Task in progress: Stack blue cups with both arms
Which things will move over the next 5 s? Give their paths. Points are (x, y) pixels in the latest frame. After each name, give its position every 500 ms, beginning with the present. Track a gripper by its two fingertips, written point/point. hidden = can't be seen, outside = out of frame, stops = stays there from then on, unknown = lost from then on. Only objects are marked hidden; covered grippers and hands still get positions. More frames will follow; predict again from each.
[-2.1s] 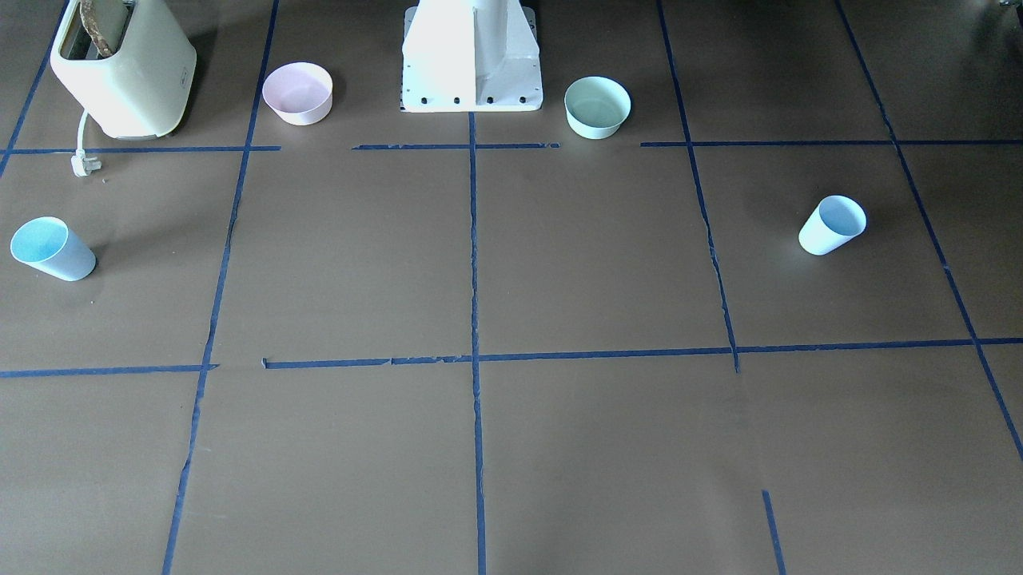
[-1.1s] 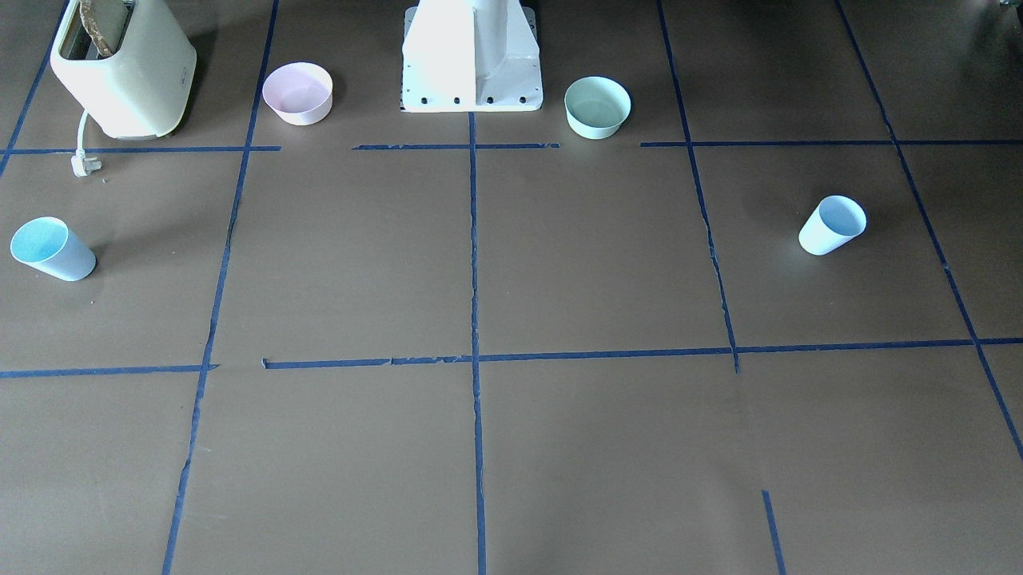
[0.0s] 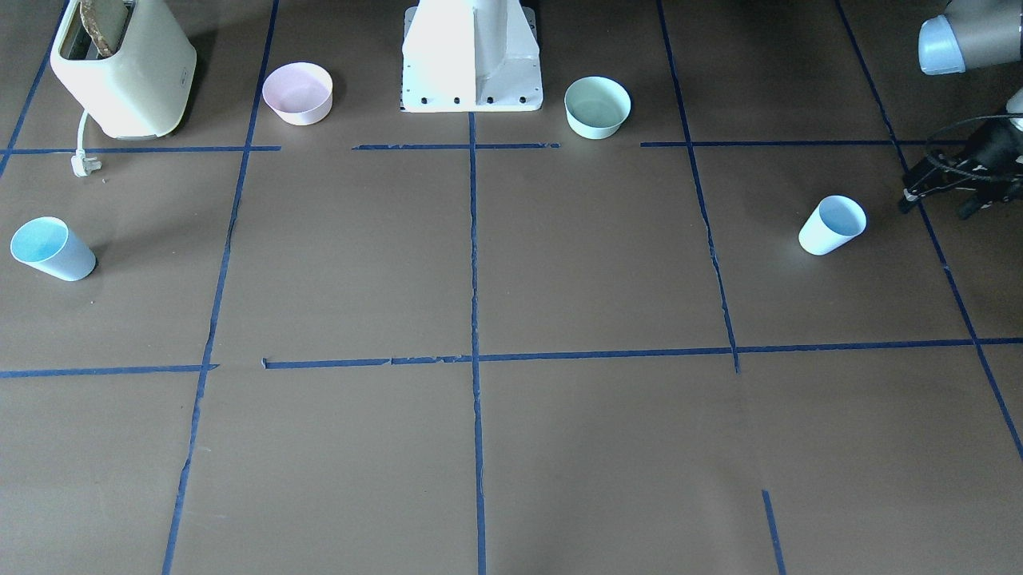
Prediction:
light blue cup: (833, 225) (833, 225) (832, 225) (816, 225) (758, 233) (641, 253) (552, 258) (472, 263) stops
robot's left gripper: (944, 217)/(891, 213) (890, 218)/(840, 218) (871, 220)/(829, 221) (841, 224)/(840, 224) (791, 243)/(790, 243) (638, 255)/(636, 255) (506, 262)/(504, 262) (504, 258)/(481, 259) (555, 235)/(497, 236) (738, 214)/(675, 202) (993, 201)/(924, 182)

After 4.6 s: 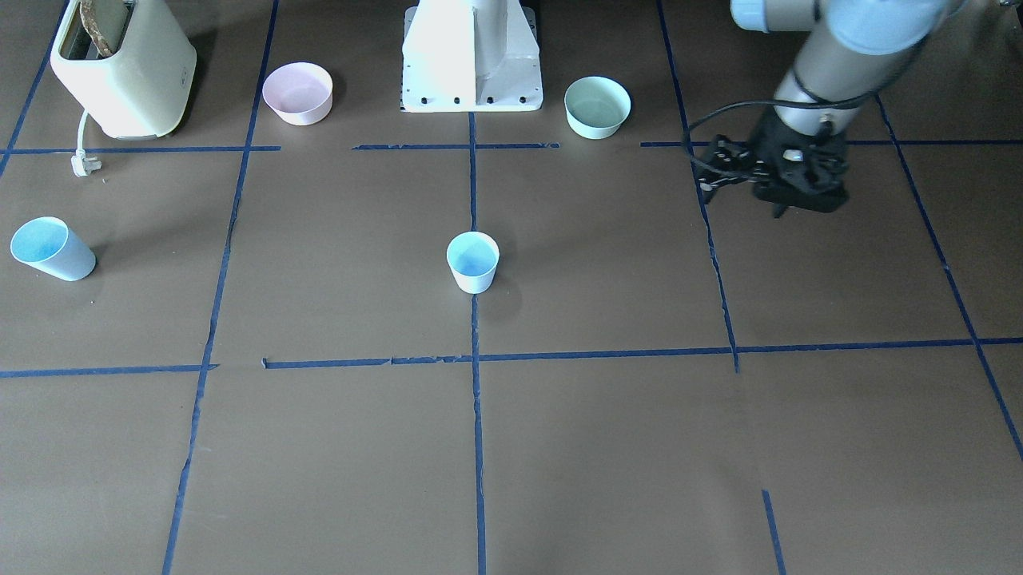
light blue cup: (53, 249) (53, 249) (53, 249) (53, 249) (53, 249) (59, 250) (69, 252) (189, 247) (368, 239) (440, 234) (469, 233)
robot's left gripper: (762, 214)/(699, 201) (1016, 198)/(947, 179) outside outside outside outside stops
robot's right gripper: outside outside outside (14, 223)/outside (41, 235)/outside (55, 236)/(10, 242) (52, 253)/(50, 253) (178, 280)/(176, 280) (355, 255)/(354, 254) (440, 223)/(438, 223) (449, 235)/(447, 234)

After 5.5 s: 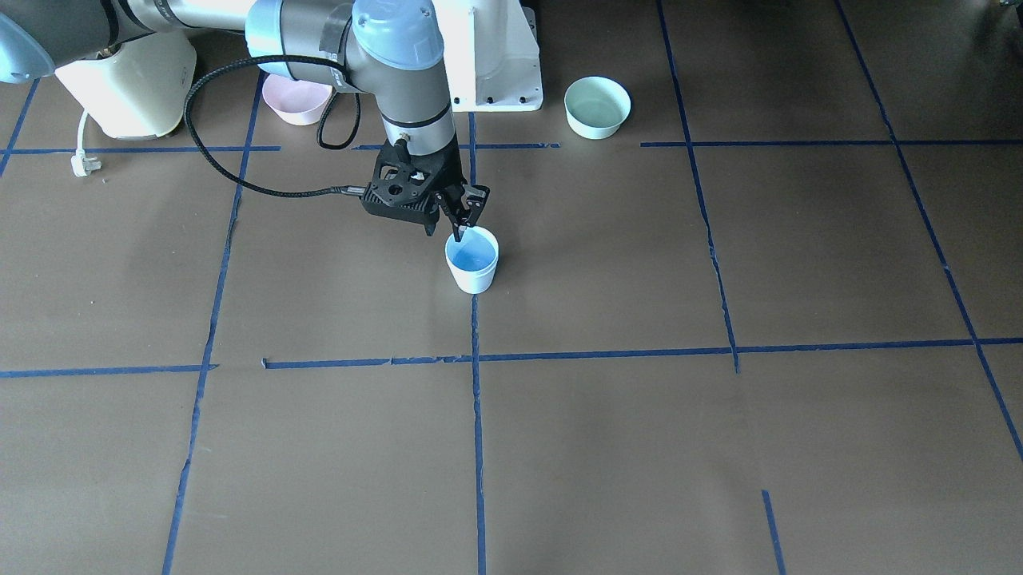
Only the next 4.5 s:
robot's right gripper: (464, 245)/(429, 237) (402, 262)/(339, 257) (137, 255)/(66, 267) outside outside outside outside stops

